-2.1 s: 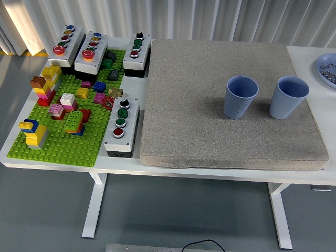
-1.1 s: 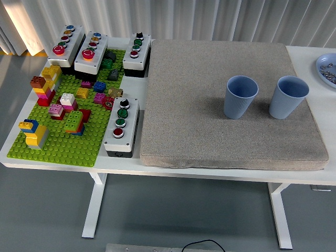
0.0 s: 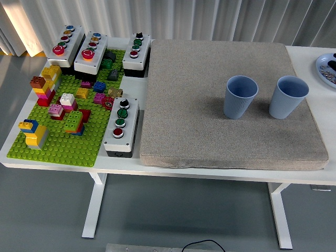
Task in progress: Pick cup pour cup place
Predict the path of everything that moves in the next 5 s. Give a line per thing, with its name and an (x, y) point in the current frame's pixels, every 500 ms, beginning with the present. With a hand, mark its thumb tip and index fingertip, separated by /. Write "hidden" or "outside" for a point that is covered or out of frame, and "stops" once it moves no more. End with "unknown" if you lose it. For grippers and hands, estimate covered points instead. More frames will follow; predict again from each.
black and white robot hand: (329, 63)/(334, 55) (312, 111)/(327, 78) (308, 120)/(325, 90) (295, 126)/(311, 99) (287, 122)/(303, 95) (287, 117)/(303, 91) (292, 118)/(308, 92) (292, 117)/(308, 91) (292, 113)/(307, 88) (290, 108)/(304, 84) (286, 106)/(301, 82)

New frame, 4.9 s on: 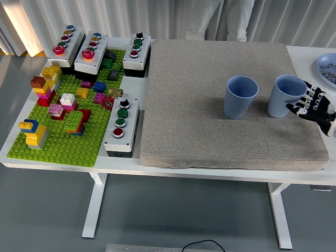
black and white robot hand: (287, 106)/(302, 81) (283, 106)/(299, 83) (286, 103)/(301, 80) (286, 103)/(301, 80) (286, 103)/(301, 81) (285, 105)/(301, 83) (284, 107)/(300, 87) (283, 109)/(298, 89) (280, 110)/(296, 91) (279, 109)/(294, 90) (277, 107)/(293, 89)

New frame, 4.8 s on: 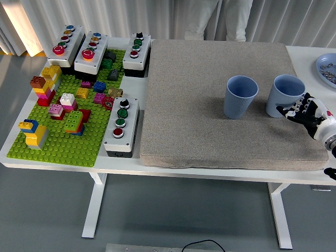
smooth blue plastic cup: (285, 96) (284, 96) (283, 96) (282, 95) (281, 95) (279, 96) (284, 89) (280, 80) (277, 73) (275, 67) (271, 67)
black and white robot hand: (277, 108)/(293, 89) (276, 107)/(292, 88) (275, 106)/(291, 88) (274, 104)/(291, 86) (273, 102)/(289, 85) (271, 103)/(287, 85) (276, 98)/(292, 77) (273, 93)/(288, 68) (271, 89)/(285, 59) (270, 85)/(282, 51) (266, 86)/(275, 49)

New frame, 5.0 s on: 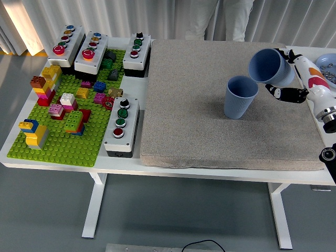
smooth blue plastic cup: (271, 67) (273, 66) (276, 67) (277, 70) (275, 71) (274, 71) (273, 71) (269, 68) (269, 67) (268, 68) (272, 64)
black and white robot hand: (266, 86)/(275, 49) (270, 84)/(275, 47) (274, 85)/(276, 48) (276, 88)/(276, 52) (275, 87)/(273, 52) (276, 87)/(272, 52) (275, 86)/(271, 52) (272, 82)/(267, 48) (272, 82)/(269, 48) (270, 83)/(267, 49) (271, 81)/(272, 45)

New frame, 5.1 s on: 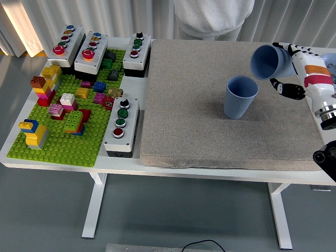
smooth blue plastic cup: (273, 62) (279, 74) (279, 81) (283, 81) (283, 84) (283, 89) (283, 95) (283, 94) (282, 95) stops
black and white robot hand: (271, 80)/(273, 44) (274, 86)/(286, 60) (273, 87)/(291, 70) (276, 87)/(294, 71) (275, 92)/(293, 75) (274, 97)/(292, 79) (274, 103)/(291, 85) (274, 103)/(292, 85) (272, 105)/(290, 87) (270, 109)/(288, 90) (267, 114)/(287, 93)

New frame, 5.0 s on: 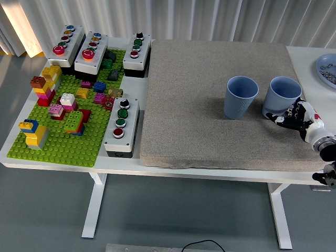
black and white robot hand: (267, 114)/(287, 93) (274, 115)/(293, 92) (287, 115)/(306, 90) (302, 89)/(324, 61) (327, 36)/(334, 19) outside outside outside outside outside outside

